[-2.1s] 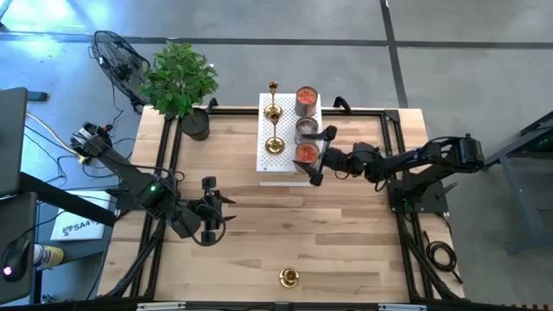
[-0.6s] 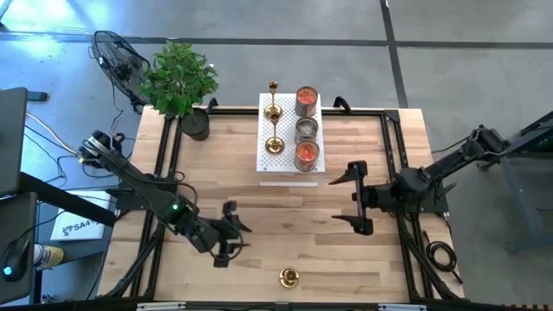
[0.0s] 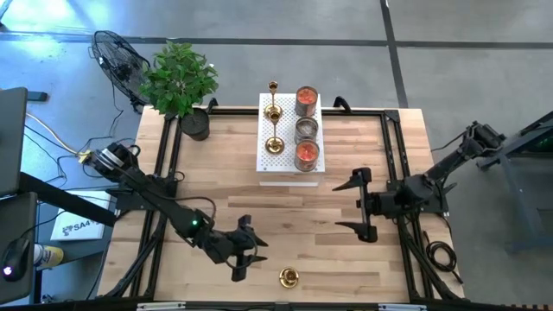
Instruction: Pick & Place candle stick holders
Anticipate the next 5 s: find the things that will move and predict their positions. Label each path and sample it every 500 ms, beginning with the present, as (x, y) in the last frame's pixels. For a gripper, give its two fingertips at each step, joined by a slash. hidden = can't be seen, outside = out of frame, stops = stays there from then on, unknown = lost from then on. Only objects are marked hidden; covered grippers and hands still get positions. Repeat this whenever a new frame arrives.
robot's right gripper: (335, 224)/(332, 192) (338, 256)/(329, 228) (324, 274)/(316, 249) (306, 283)/(300, 258) (301, 285)/(295, 260) (297, 283)/(291, 259) (296, 282)/(290, 259) (296, 284)/(289, 260) (295, 284)/(289, 260) (295, 284)/(289, 260) (291, 290)/(284, 267)

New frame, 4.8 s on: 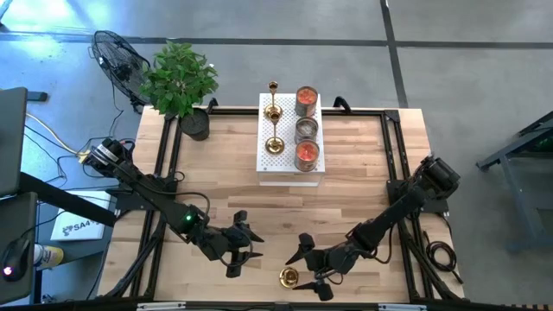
brass candlestick holder: (289, 277) (289, 277) (289, 277) (289, 277) (287, 276) (283, 274) (274, 270) (267, 265) (265, 262) (267, 261) (268, 258)
robot's left gripper: (264, 242)/(263, 255) (263, 243)/(262, 256) (263, 244)/(262, 256) (263, 244)/(262, 256) (263, 244)/(262, 256) (263, 244)/(262, 256) (264, 258)/(259, 271) (268, 265)/(262, 277) (277, 256)/(272, 268) (273, 262)/(273, 264) (274, 260)/(274, 261)
robot's right gripper: (293, 289)/(285, 265) (289, 287)/(282, 264) (290, 286)/(283, 265) (289, 283)/(284, 267) (287, 276)/(285, 270) (285, 278)/(283, 272) (276, 281)/(273, 275) (269, 273)/(267, 267) (267, 270)/(265, 263) (268, 269)/(266, 263) (269, 270)/(265, 257)

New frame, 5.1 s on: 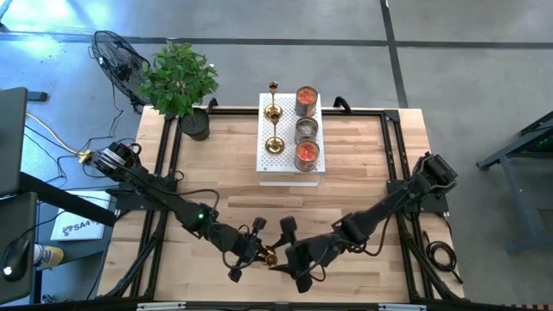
brass candlestick holder: (269, 257) (268, 222) (268, 186) (267, 150) (270, 152) (274, 155) stops
robot's left gripper: (274, 260)/(274, 260) (277, 251)/(276, 251) (281, 212)/(281, 213) (273, 150)/(273, 150) (274, 153)/(274, 153) (278, 145)/(278, 146) (281, 148)/(282, 149) (282, 149)/(282, 149) (280, 148)/(281, 152) stops
robot's right gripper: (268, 268)/(264, 253) (281, 271)/(278, 251) (301, 259)/(301, 241) (307, 256)/(307, 240) (309, 252)/(310, 237) (308, 249)/(309, 233) (307, 248)/(308, 232) (307, 249)/(308, 233) stops

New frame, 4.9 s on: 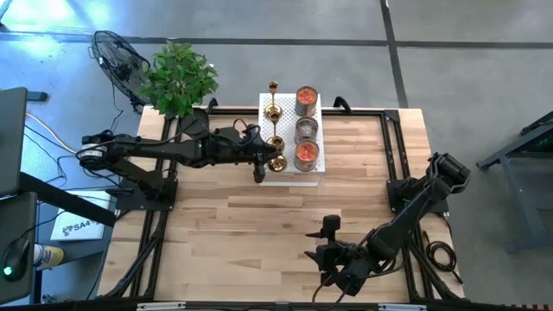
robot's left gripper: (281, 150)/(282, 153) (280, 148)/(283, 157) (278, 143)/(282, 155) (261, 149)/(265, 160) (243, 158)/(246, 169) (235, 170)/(235, 171) (220, 161)/(220, 161) (202, 156)/(202, 156) (215, 176)/(215, 176) (220, 179)/(220, 179) (220, 182)/(220, 182)
robot's right gripper: (305, 251)/(305, 236) (304, 252)/(305, 236) (304, 252)/(305, 236) (303, 247)/(305, 232) (296, 246)/(298, 230) (295, 231)/(295, 230) (353, 199)/(353, 199) (377, 175)/(377, 175) (369, 202)/(369, 202) (371, 219)/(371, 219) (361, 208)/(361, 208)

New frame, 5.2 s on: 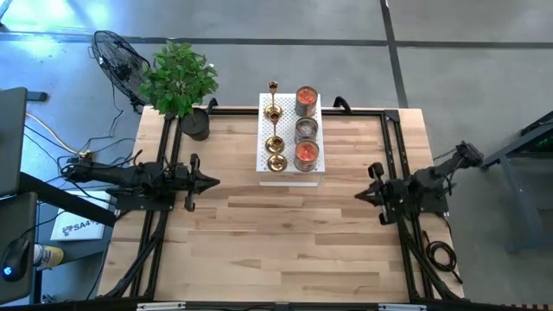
robot's right gripper: (355, 198)/(355, 198) (350, 188)/(350, 188) (349, 185)/(349, 185) (348, 179)/(348, 179) stops

